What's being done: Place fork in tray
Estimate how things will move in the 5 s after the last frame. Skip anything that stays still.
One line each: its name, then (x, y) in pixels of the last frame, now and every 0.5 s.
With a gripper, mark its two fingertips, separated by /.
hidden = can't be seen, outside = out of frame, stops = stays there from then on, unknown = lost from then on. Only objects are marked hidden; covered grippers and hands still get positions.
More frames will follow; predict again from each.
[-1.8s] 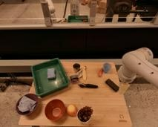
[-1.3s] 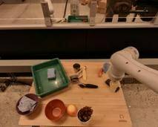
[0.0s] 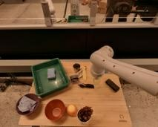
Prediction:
robot's right gripper: (96, 87)/(91, 71) (93, 85)/(88, 71) (89, 83)/(86, 73) (85, 77)/(84, 75) (79, 74)/(79, 73) (73, 71)/(72, 71) (69, 69)/(69, 69) (64, 68)/(64, 67) (62, 68)/(60, 65) (70, 72)/(64, 61) (71, 72)/(65, 59)

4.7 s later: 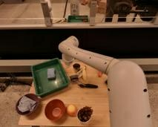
light-colored fork: (78, 73) (78, 73) (78, 73) (78, 73) (78, 73) (78, 73) (78, 73) (76, 73) (74, 73) (72, 74) (71, 74)
robot's right gripper: (70, 72)/(64, 60) (72, 71)/(66, 59) (77, 71)/(72, 59) (78, 73)/(74, 61) (78, 72)/(76, 65) (79, 72)/(77, 66) (78, 69)/(77, 68) (78, 70)/(76, 66) (75, 69)/(73, 65) (73, 67)/(72, 65) (70, 66)/(69, 65)

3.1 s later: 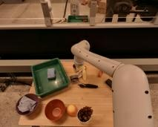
light-colored fork: (78, 73) (76, 73) (74, 73) (72, 74) (70, 74) (68, 75) (66, 75) (64, 76) (62, 76) (60, 76) (58, 77)
robot's right gripper: (78, 69)/(77, 68) (78, 71)/(76, 65) (75, 68)/(74, 65) (72, 67)/(72, 65) (70, 66)/(69, 65) (66, 66)/(65, 65) (61, 66)/(61, 65) (58, 67)/(57, 66) (56, 67)/(55, 66) (55, 67)/(54, 66) (54, 67)/(53, 66)

